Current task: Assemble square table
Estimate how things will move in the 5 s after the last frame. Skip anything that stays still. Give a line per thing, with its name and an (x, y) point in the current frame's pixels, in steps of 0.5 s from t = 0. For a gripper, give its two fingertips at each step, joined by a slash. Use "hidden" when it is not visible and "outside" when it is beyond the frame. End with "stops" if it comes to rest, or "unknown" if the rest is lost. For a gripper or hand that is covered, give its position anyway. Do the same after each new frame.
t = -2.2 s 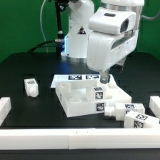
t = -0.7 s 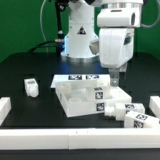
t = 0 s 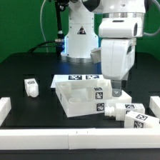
white table leg: (144, 122) (144, 122) (144, 122) (144, 122) (142, 122) (141, 122) stops
gripper: (117, 94)/(122, 88) (125, 95)/(131, 87) (129, 104)/(137, 95) (127, 113)/(135, 103) (125, 113)/(133, 104) (125, 114)/(133, 105) (124, 112)/(132, 104) (136, 102)/(143, 93) (144, 108)/(151, 99) (142, 120)/(149, 109) (139, 128)/(146, 116)

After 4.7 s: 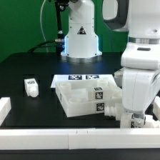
white table leg: (140, 122) (140, 121) (140, 119) (144, 91) (146, 78) (148, 70) (149, 65) (149, 60) (148, 67) (149, 72) (147, 76)
white table leg: (126, 112) (124, 112) (122, 109) stops
gripper: (141, 124)/(148, 112) (139, 128)/(146, 116) (141, 125)/(144, 119) (147, 95)/(149, 91) (150, 84)/(152, 81) (153, 70)/(154, 68) (153, 70)/(152, 68) (153, 62)/(152, 60) (154, 72)/(151, 70) (152, 75)/(150, 73) (154, 79)/(153, 76)

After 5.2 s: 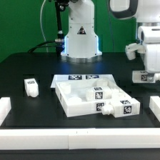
white table leg: (146, 77) (143, 81) (143, 82) stops
gripper: (151, 80)/(149, 77) (146, 85)/(145, 82) (142, 84)/(139, 77) (140, 75)/(135, 69) (140, 84)/(134, 75) (146, 83)/(136, 75) (139, 95)/(133, 85) (137, 101)/(133, 89) (136, 112)/(133, 98) (138, 112)/(134, 98) (134, 114)/(131, 103)

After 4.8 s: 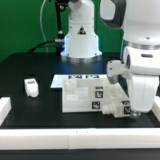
white square tabletop: (94, 95) (90, 92) stops
white table leg: (122, 108) (122, 106) (123, 80) (103, 70) (86, 62) (80, 63) (63, 67) (48, 70) (41, 77) (41, 80) (41, 80)
white table leg: (103, 92) (98, 90) stops
gripper: (134, 115)/(131, 102) (133, 111)/(132, 105) (135, 86)/(132, 82) (131, 75)/(129, 71) (93, 66)/(93, 62) (88, 67)/(88, 63) (68, 72)/(69, 68) (54, 73)/(55, 68) (48, 80)/(49, 75) (47, 85)/(49, 76) (43, 75)/(49, 64)

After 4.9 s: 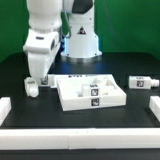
white square tabletop: (90, 92) (90, 92) (90, 92) (90, 92) (90, 92) (90, 92) (90, 92) (87, 91) (90, 100) (102, 112) (114, 115)
white table leg: (98, 90) (98, 90) (98, 90) (98, 90) (98, 90) (98, 90) (98, 90) (94, 90) (86, 97) (87, 108) (97, 111)
gripper: (44, 80)/(49, 68) (46, 72)/(56, 61) (42, 74)/(57, 64) (39, 80)/(56, 69) (44, 90)/(65, 80) (42, 93)/(63, 83) (44, 97)/(67, 91) (51, 95)/(60, 93) (56, 98)/(58, 98) (67, 113)/(69, 112) (71, 113)/(73, 113)

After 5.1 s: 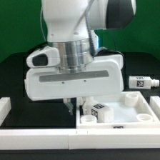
white square tabletop: (117, 115) (127, 117) stops
white table leg: (99, 112) (110, 114) (117, 114) (119, 114) (119, 114) (119, 114) (120, 114) (129, 101) (138, 90) (138, 82) (127, 76)
gripper: (75, 115)/(78, 115) (86, 117)/(89, 117) (78, 118)/(97, 117) (83, 104)/(113, 101) (106, 106)/(136, 102) (106, 113)/(134, 108) (111, 116)/(129, 113) (117, 113)/(129, 110) (134, 89)/(147, 87) (126, 79)/(139, 78) (125, 78)/(138, 76)

